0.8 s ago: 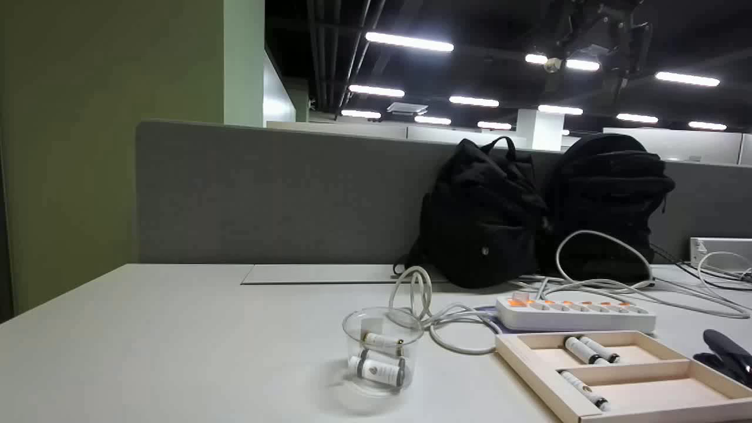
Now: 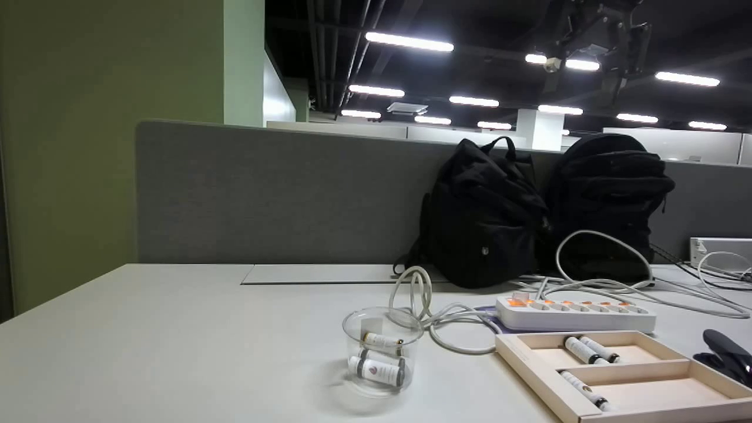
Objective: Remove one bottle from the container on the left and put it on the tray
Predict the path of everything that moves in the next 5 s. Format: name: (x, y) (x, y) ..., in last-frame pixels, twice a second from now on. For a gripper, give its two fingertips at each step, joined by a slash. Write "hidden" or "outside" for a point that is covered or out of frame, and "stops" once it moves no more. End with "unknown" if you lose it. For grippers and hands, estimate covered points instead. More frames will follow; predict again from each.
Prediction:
small white bottle with dark gray bands: (380, 371) (380, 371) (380, 371) (380, 371) (380, 371) (380, 371) (380, 371) (393, 363) (391, 368) (375, 373) (375, 368)
gripper: (601, 105)/(554, 93) (500, 159)/(464, 145) (399, 232)/(363, 235) (388, 243)/(353, 248) (395, 261)/(367, 271) (386, 302)/(375, 309) (392, 334)/(390, 336) (411, 331)/(397, 348) (403, 336)/(385, 357) (386, 345)/(377, 352) (389, 345)/(379, 351)

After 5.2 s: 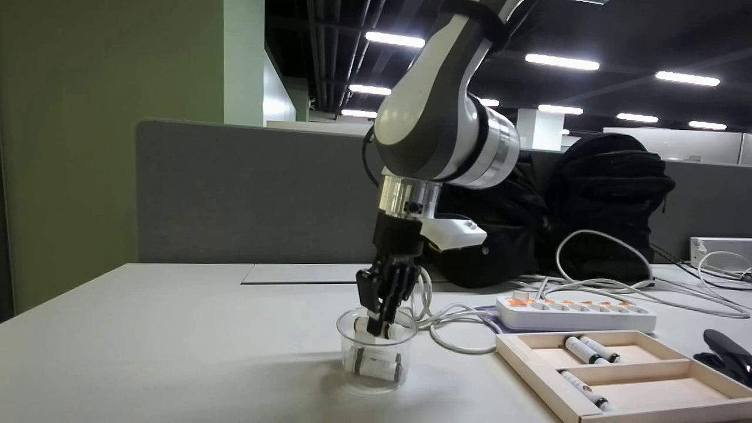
small white bottle with brown bands: (376, 328) (381, 261) (449, 244) (500, 271) (511, 277) (523, 297) (535, 325) (545, 342) (551, 344) (552, 349) (549, 352)
gripper: (384, 327)/(375, 331) (373, 251)/(363, 253) (456, 242)/(445, 244) (504, 269)/(493, 271) (516, 273)/(505, 275) (527, 300)/(515, 302) (543, 338)/(531, 339) (550, 338)/(537, 340) (557, 341)/(544, 343) (562, 345)/(548, 346) (577, 334)/(539, 336)

